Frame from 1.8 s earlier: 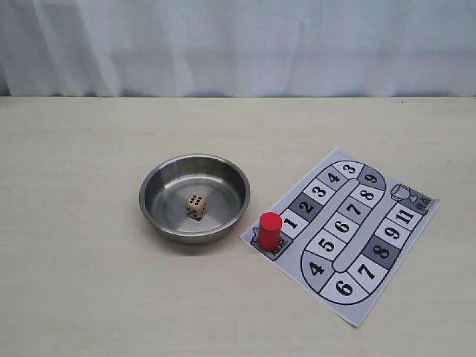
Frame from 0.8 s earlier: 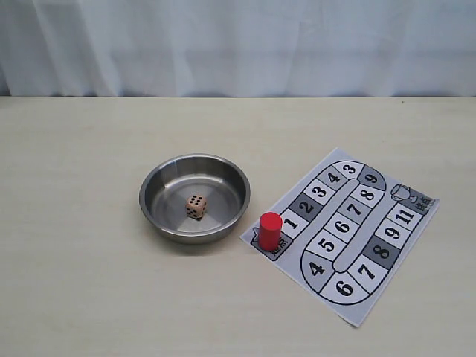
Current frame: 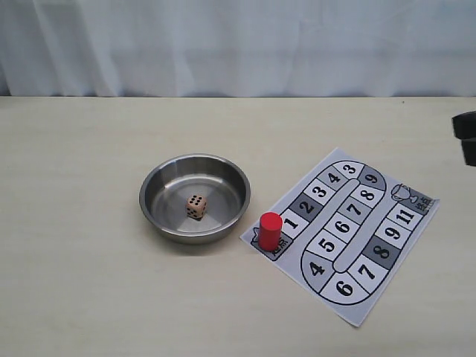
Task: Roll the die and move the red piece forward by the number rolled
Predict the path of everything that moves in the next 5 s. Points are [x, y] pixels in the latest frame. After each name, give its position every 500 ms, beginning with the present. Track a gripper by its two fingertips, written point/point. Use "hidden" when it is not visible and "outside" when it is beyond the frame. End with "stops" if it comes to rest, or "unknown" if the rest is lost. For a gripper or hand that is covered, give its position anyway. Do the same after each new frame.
wooden die: [196, 207] [196, 207] [196, 207] [196, 207] hidden hidden hidden hidden [461, 181] hidden [393, 201]
robot's right gripper: [464, 121]/outside [312, 145]/[351, 129] [210, 169]/[243, 152] [193, 191]/[223, 176] [187, 200]/[216, 185] [182, 218]/[209, 201] [188, 215]/[205, 205] [265, 147]/[283, 141] [445, 180]/[468, 174] [430, 178]/[453, 175] [398, 177]/[455, 170]

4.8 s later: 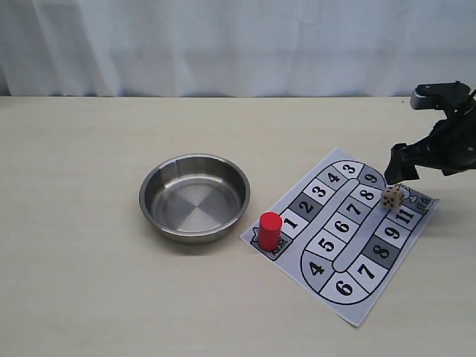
wooden die: [393, 198] [393, 206] [393, 208] [393, 208] [393, 208] [393, 208] hidden hidden hidden [393, 208] [393, 208]
robot's right gripper: [389, 177]/[443, 170] [426, 177]/[471, 172] [428, 183]/[442, 182] [372, 192]/[375, 192] [341, 212]/[362, 205] [411, 218]/[414, 217] [404, 234]/[407, 234] [404, 234]/[407, 234] [404, 234]/[407, 234] [351, 180]/[353, 179] [259, 208]/[292, 190]

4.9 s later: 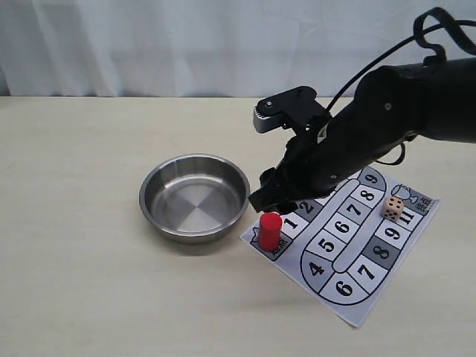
red cylindrical game piece: [270, 231] [270, 231] [270, 231] [271, 232] [271, 231] [282, 214] [292, 196] [292, 206] [308, 193] [312, 179] [316, 170]
robot's right gripper: [262, 205]/[294, 187] [249, 227]/[279, 208] [252, 224]/[280, 204] [254, 241]/[282, 220] [257, 239]/[279, 222] [257, 232]/[276, 219] [279, 201]/[299, 191] [279, 210]/[298, 200] [296, 199]/[316, 192] [297, 189]/[317, 181] [305, 171]/[325, 164]

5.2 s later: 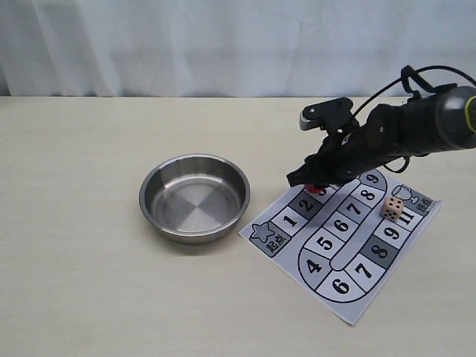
red cylindrical game piece: [316, 176] [317, 180] [339, 152] [338, 169] stops
robot's right gripper: [305, 179]/[324, 173] [305, 183]/[324, 177] [329, 150]/[351, 146] [326, 170]/[347, 166] [325, 171]/[348, 166] [322, 159]/[355, 153] [336, 143]/[363, 139] [372, 146]/[375, 146] [427, 150]/[430, 150] outside outside

